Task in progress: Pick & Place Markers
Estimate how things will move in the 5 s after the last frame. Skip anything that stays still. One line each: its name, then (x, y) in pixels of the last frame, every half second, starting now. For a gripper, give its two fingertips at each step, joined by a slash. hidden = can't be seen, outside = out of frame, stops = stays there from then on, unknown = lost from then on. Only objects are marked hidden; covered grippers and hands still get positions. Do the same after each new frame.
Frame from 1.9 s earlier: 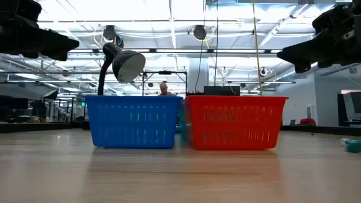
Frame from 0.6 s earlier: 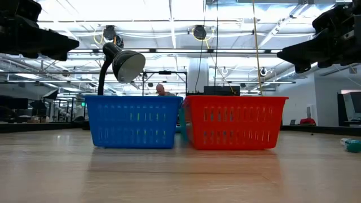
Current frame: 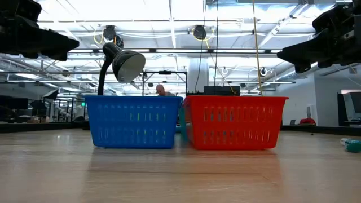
green-capped marker: (351, 144) (351, 144) (351, 144) (351, 144) (351, 144) (351, 144) (351, 144) (350, 145) (353, 144) (339, 108) (299, 80)
robot's right gripper: (284, 65)/(279, 68) (284, 65)/(279, 68) (283, 59)/(279, 64) (309, 7)/(297, 18) outside (339, 68)/(303, 72) outside/(322, 130) outside/(339, 152) (358, 158)/(353, 157) (344, 116)/(339, 116) (314, 47)/(310, 49)

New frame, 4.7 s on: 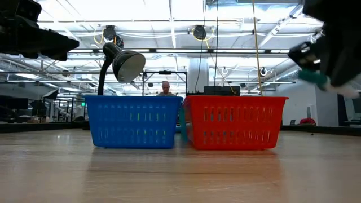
green-capped marker: (329, 85) (280, 77) (231, 69) (201, 71) (202, 85) hidden hidden hidden hidden hidden hidden
robot's right gripper: (332, 83)/(328, 84) (312, 42)/(308, 44) (234, 29)/(232, 30) (203, 88)/(203, 88) (202, 95)/(203, 95) (199, 91)/(202, 93) (217, 45)/(208, 56) (349, 38)/(322, 53) outside/(356, 96) outside outside

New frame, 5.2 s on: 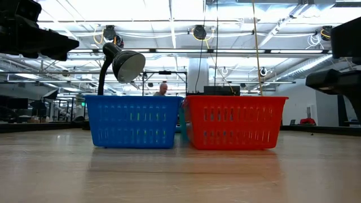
black-capped marker: hidden hidden (359, 144) (337, 83) (235, 67) (202, 74) (203, 80) (203, 85) (203, 85) hidden hidden
robot's right gripper: outside outside outside (333, 80)/(327, 81) (231, 64)/(230, 65) (200, 74)/(200, 75) (201, 85)/(201, 85) (201, 85)/(201, 85) (201, 85)/(201, 85) (201, 85)/(201, 85) (215, 33)/(210, 38)

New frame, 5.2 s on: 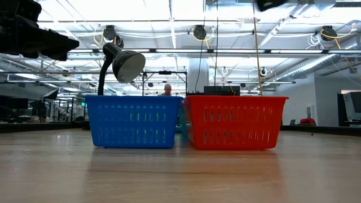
black-capped marker: hidden hidden hidden hidden hidden hidden hidden (241, 52) (204, 1) (204, 73) hidden
robot's right gripper: outside outside outside outside outside (354, 152)/(351, 151) (307, 115)/(305, 116) (238, 49)/(237, 51) outside (204, 76)/(204, 76) (208, 92)/(209, 92)

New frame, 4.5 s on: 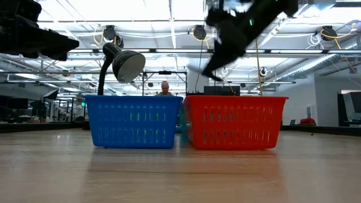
robot's right gripper: (204, 76)/(204, 76) (208, 92)/(209, 92) (205, 84)/(206, 85) outside/(265, 2) outside outside outside outside outside outside outside

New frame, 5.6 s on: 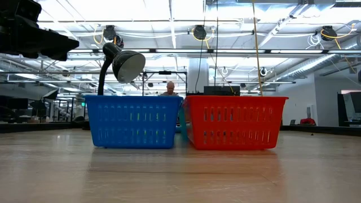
yellow-capped marker: hidden hidden (233, 72) (214, 77) (204, 77) (205, 80) (205, 80) hidden hidden hidden hidden
robot's right gripper: outside outside (252, 77)/(247, 77) (204, 72)/(203, 73) (204, 79)/(204, 80) (205, 81)/(205, 82) (205, 82)/(205, 83) (205, 82)/(207, 84) (240, 56)/(231, 62) outside outside

